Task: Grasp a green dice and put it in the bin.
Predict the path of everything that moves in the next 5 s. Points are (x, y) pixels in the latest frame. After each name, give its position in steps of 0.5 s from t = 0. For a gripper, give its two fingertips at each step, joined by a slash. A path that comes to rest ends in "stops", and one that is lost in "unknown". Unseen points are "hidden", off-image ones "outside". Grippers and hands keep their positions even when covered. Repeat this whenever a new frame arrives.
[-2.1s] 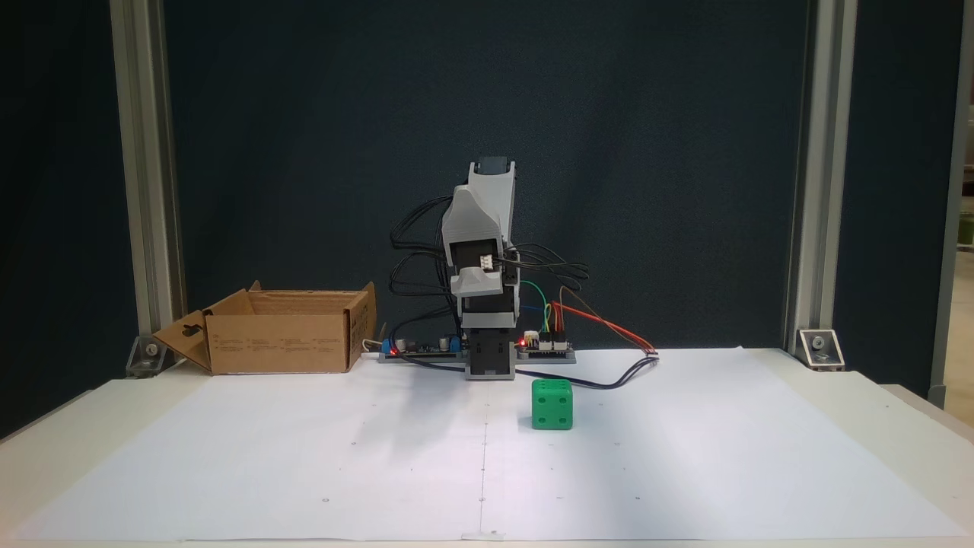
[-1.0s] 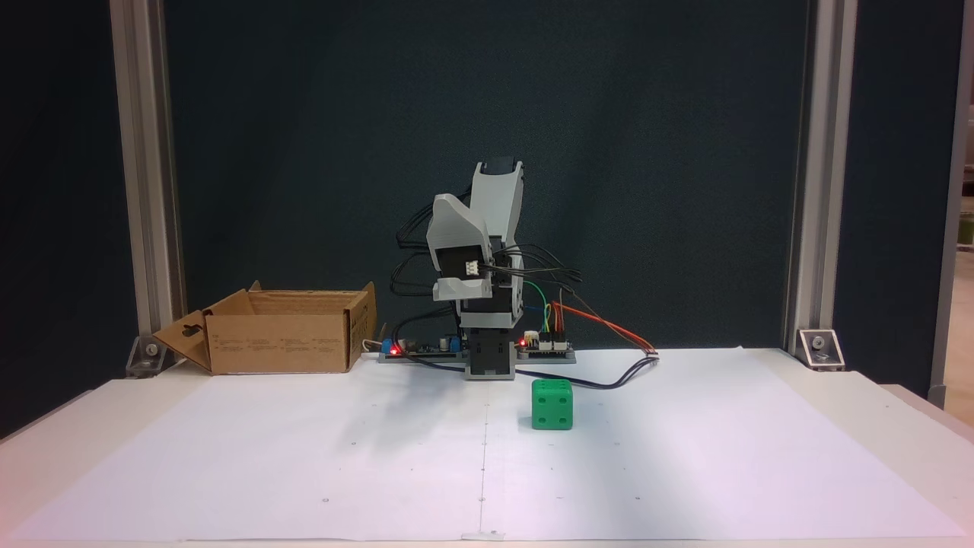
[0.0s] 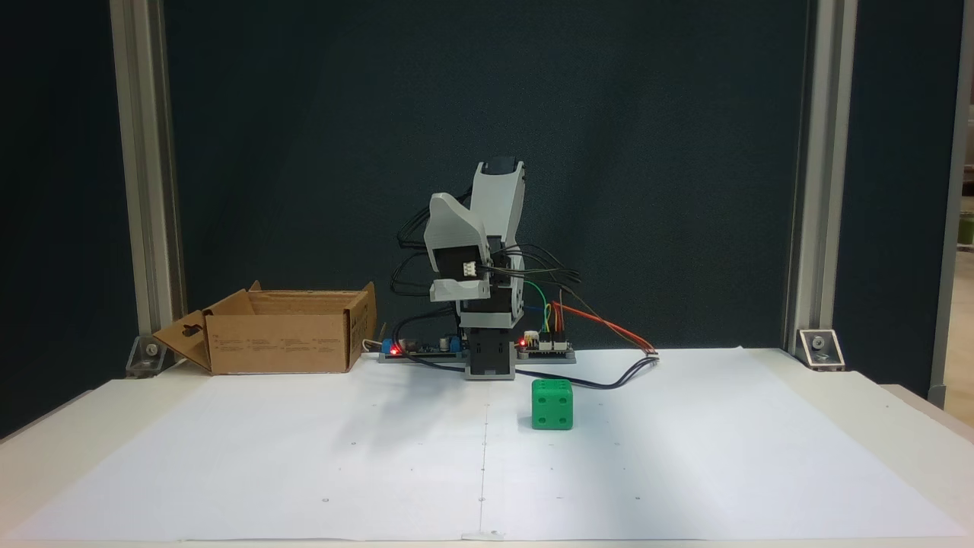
grey robot gripper: (440, 196)/(444, 286) (439, 215)/(444, 306) (452, 272)/(463, 350) (495, 255)/(502, 317) (512, 266)/(521, 289) (552, 300)/(554, 303) (557, 324)/(557, 323) (547, 344)/(549, 342) (545, 368)/(547, 365) (549, 396)/(549, 389) (551, 415)/(552, 404)

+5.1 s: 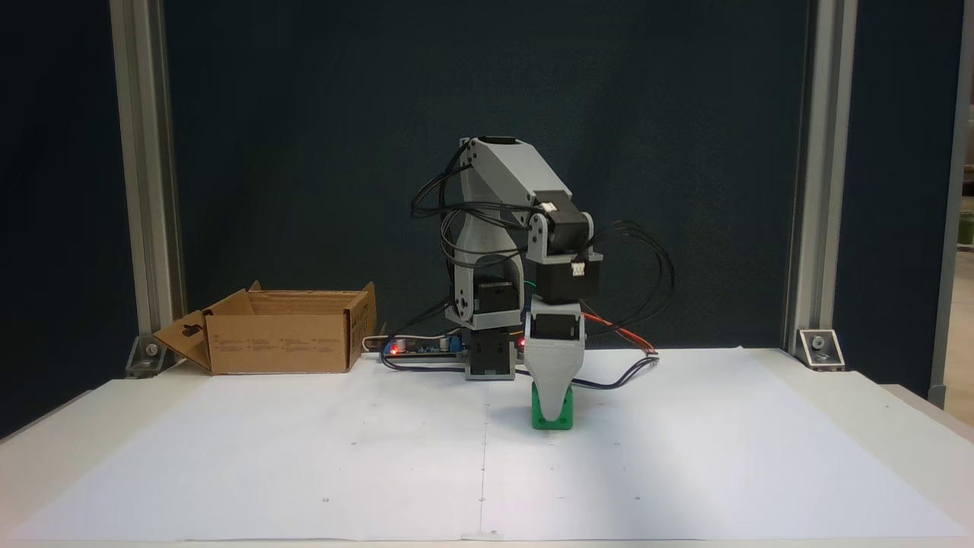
green dice: (552, 405) (552, 405) (552, 405) (552, 405) (499, 378) (413, 332) (328, 286) hidden hidden hidden hidden
grey robot gripper: (551, 419)/(552, 406) (542, 423)/(546, 413) (543, 427)/(546, 413) (545, 428)/(546, 414) (491, 397)/(500, 387) (398, 346)/(424, 342) (306, 295)/(347, 297) (262, 289)/(321, 301) (213, 201)/(273, 252) (401, 198)/(437, 279) (472, 281)/(486, 354)

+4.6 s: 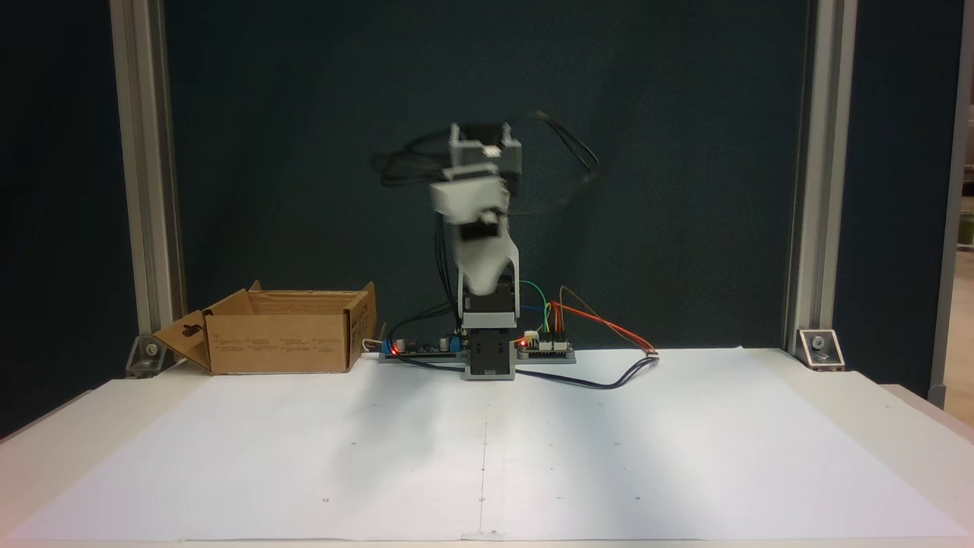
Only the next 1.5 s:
grey robot gripper: (450, 205)/(481, 291) (478, 300)/(487, 370) (463, 249)/(472, 325) (449, 198)/(457, 280)

